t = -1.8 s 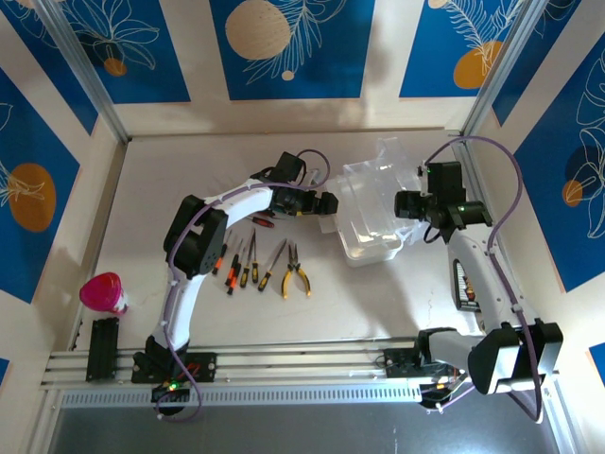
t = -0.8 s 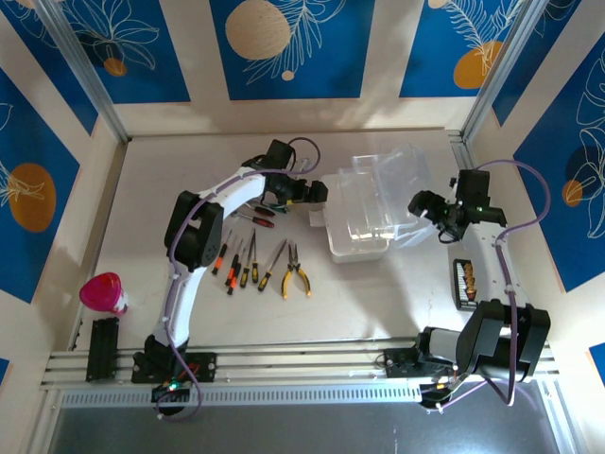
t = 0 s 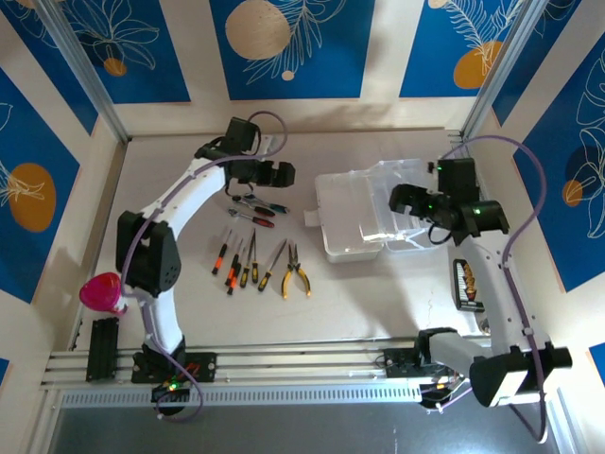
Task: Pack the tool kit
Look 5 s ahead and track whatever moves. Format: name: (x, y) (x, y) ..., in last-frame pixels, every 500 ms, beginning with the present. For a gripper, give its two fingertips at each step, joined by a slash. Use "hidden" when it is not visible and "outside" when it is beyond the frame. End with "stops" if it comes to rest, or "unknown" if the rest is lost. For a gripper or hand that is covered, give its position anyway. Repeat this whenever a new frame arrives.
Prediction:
robot's left gripper: (261, 178)/(289, 179) (238, 230)/(268, 231) (277, 255)/(302, 262) (284, 260)/(302, 266) (288, 261)/(294, 263) (293, 257)/(298, 258) (295, 252)/(298, 253) (293, 244)/(293, 244) (291, 271)/(293, 272) (291, 271)/(299, 275) (285, 270)/(295, 275)
robot's right gripper: (400, 199)/(436, 207) (355, 200)/(388, 199) (350, 197)/(383, 195) (351, 203)/(384, 200) (354, 205)/(386, 202) (355, 205)/(387, 202) (355, 206)/(387, 203) stops

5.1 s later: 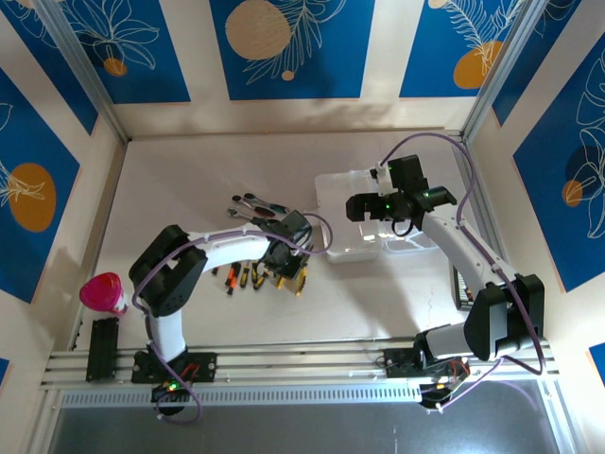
yellow-handled pliers: (297, 269) (296, 265) (310, 233) (327, 213) (332, 206) (343, 201) (331, 214) (332, 221) stops
robot's left gripper: (286, 271)/(292, 274) (288, 271)/(289, 271) (302, 235)/(302, 236) (319, 219)/(320, 220) (320, 211)/(325, 213) (239, 203)/(270, 207) (214, 234)/(246, 238) (206, 237)/(238, 237) (210, 217)/(241, 216) (221, 208)/(244, 208) (223, 218)/(240, 217)
robot's right gripper: (353, 210)/(385, 207) (352, 212)/(384, 209) (330, 209)/(357, 205) (324, 197)/(341, 199) (327, 189)/(327, 189) (335, 186)/(338, 186) (324, 201)/(327, 201) (322, 200)/(334, 200) (304, 193)/(333, 187) (305, 200)/(335, 193) (309, 201)/(338, 195)

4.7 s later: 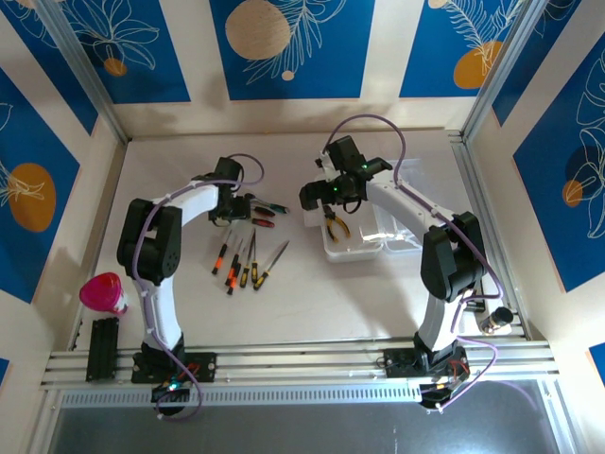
red-handled ratchet wrench: (252, 219) (252, 222) (251, 223) (251, 223) (250, 224) (247, 225) (243, 225) (251, 216) (275, 192) (290, 188) (301, 188)
robot's left gripper: (221, 215)/(242, 215) (223, 218)/(240, 218) (213, 213)/(242, 207) (229, 231)/(252, 213) (233, 231)/(248, 218) (244, 216)/(246, 214) (246, 214)/(246, 214) (239, 209)/(239, 209) (273, 181)/(273, 181) (291, 181)/(291, 181) (295, 180)/(295, 180)
robot's right gripper: (308, 202)/(338, 196) (309, 202)/(338, 195) (309, 202)/(338, 195) (310, 204)/(339, 198) (316, 204)/(344, 199) (317, 205)/(346, 201) (318, 205)/(347, 201) (317, 203)/(346, 198) (291, 204)/(310, 199) (285, 202)/(295, 200) (290, 198)/(291, 198)

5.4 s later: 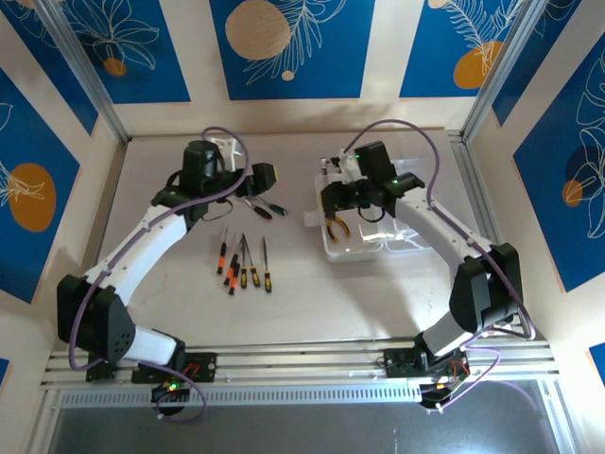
red-handled ratchet wrench: (326, 189) (360, 199) (375, 205) stops
orange and black screwdriver: (222, 253) (222, 253) (222, 253) (222, 253) (222, 253) (221, 254) (224, 246) (228, 236) (268, 198) (289, 195) (292, 193)
robot's left gripper: (245, 176)/(273, 173) (215, 204)/(247, 202) (216, 206)/(248, 204) (217, 207)/(248, 205) (210, 243)/(237, 241) (215, 253)/(229, 252) (221, 249)/(223, 249) (226, 234)/(227, 234) (266, 193)/(267, 193) (290, 191)/(290, 191) (294, 188)/(294, 188)
robot's right gripper: (323, 199)/(325, 199) (369, 219)/(372, 219) (377, 215)/(380, 215) (371, 212)/(382, 210) (341, 213)/(374, 205) (329, 215)/(361, 207) (328, 215)/(360, 207) (319, 210)/(350, 203) (288, 210)/(307, 203) (282, 206)/(294, 201) (286, 204)/(293, 202)

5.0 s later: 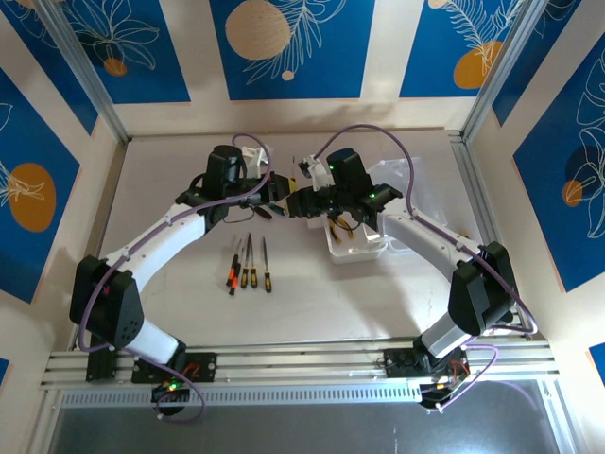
orange and black screwdriver: (292, 193) (294, 193) (361, 194) (402, 195) (405, 197) (408, 198) stops
file with black and yellow handle: (246, 262) (246, 262) (246, 262) (246, 262) (246, 262) (246, 262) (246, 262) (246, 262) (249, 259) (253, 242) (257, 226)
robot's left gripper: (294, 188)/(294, 188) (291, 189)/(298, 189) (244, 196)/(274, 197) (230, 227)/(262, 229) (229, 236)/(261, 238) (235, 241)/(264, 245) (240, 252)/(254, 253) (245, 261)/(250, 261) (246, 263)/(249, 264) (247, 263)/(247, 263) (252, 232)/(252, 232)
robot's right gripper: (287, 204)/(293, 202) (293, 203)/(294, 203) (369, 198)/(371, 198) (409, 203)/(411, 203) (409, 206)/(411, 205) (408, 206)/(416, 204) (398, 206)/(415, 203) (389, 205)/(408, 201) (387, 205)/(407, 201) (387, 205)/(407, 201) (375, 204)/(396, 200)

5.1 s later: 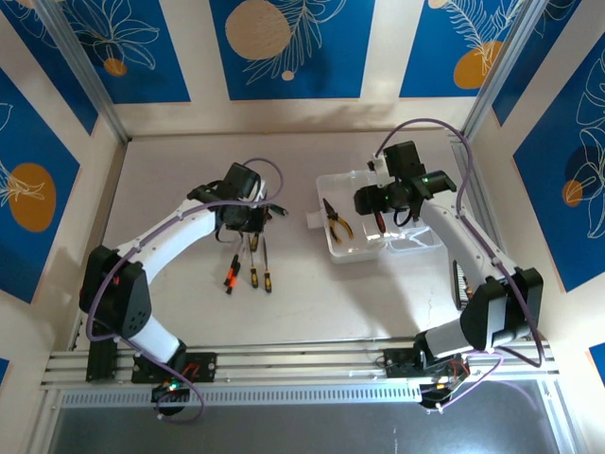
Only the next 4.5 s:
file with black and yellow handle: (258, 222) (297, 191) (306, 183) (318, 183) (384, 182) (420, 185) (422, 190) (423, 193) hidden hidden
robot's left gripper: (259, 224)/(259, 224) (301, 189)/(301, 189) (307, 190)/(307, 190) (298, 189)/(306, 188) (218, 197)/(250, 195) (212, 223)/(244, 222) (213, 226)/(245, 225) (210, 222)/(242, 222) (223, 206)/(252, 204) (231, 203)/(250, 201)
robot's right gripper: (362, 204)/(385, 199) (301, 215)/(326, 203) (298, 205)/(309, 201) (304, 202)/(305, 202) (396, 189)/(398, 188) (428, 200)/(429, 200) (427, 204)/(439, 201) (407, 201)/(443, 193) (376, 205)/(411, 194) (376, 210)/(411, 200)

